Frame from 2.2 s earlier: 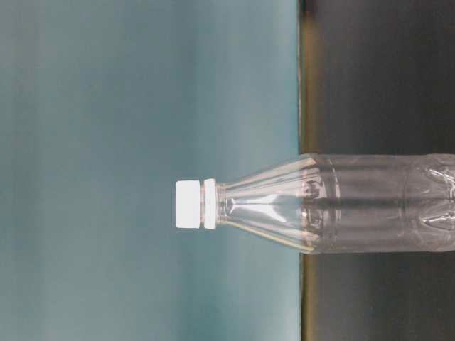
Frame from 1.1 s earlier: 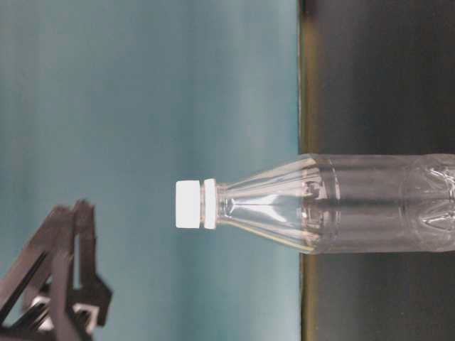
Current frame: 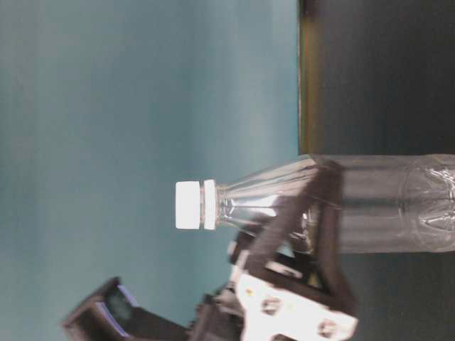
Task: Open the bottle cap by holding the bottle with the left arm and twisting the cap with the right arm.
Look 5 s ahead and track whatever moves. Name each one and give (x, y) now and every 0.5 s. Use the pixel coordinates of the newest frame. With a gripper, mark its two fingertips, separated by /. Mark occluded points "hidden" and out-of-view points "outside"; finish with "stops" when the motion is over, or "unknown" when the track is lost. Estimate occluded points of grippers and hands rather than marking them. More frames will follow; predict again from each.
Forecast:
right gripper: (336, 164)/(316, 178) (391, 169)/(357, 182) (446, 173)/(398, 186) (446, 172)/(401, 186) stops
left gripper: outside outside outside outside (100, 172)/(136, 116) (156, 242)/(178, 168) (180, 241)/(197, 169) (186, 231)/(199, 174) (190, 217)/(199, 190) (192, 205)/(198, 204) (193, 197)/(197, 210)

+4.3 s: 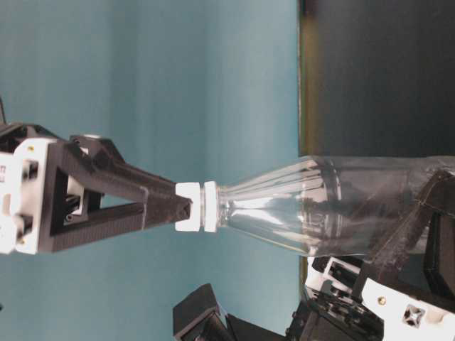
left gripper: (191, 209)/(198, 201) (192, 200)/(197, 208) (194, 192)/(197, 214) (180, 180)/(184, 214) (104, 196)/(129, 180) (101, 232)/(129, 174) (165, 243)/(177, 180) (189, 234)/(196, 177) (194, 235)/(198, 190) (197, 236)/(199, 193) (201, 231)/(204, 189)

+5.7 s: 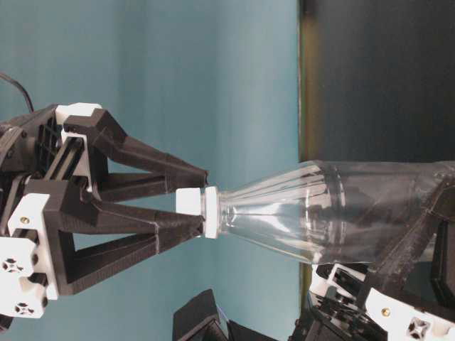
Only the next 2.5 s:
left gripper: (203, 225)/(208, 178) (204, 220)/(208, 185) (203, 210)/(205, 194) (206, 194)/(201, 217) (206, 188)/(200, 224) (207, 183)/(200, 219)

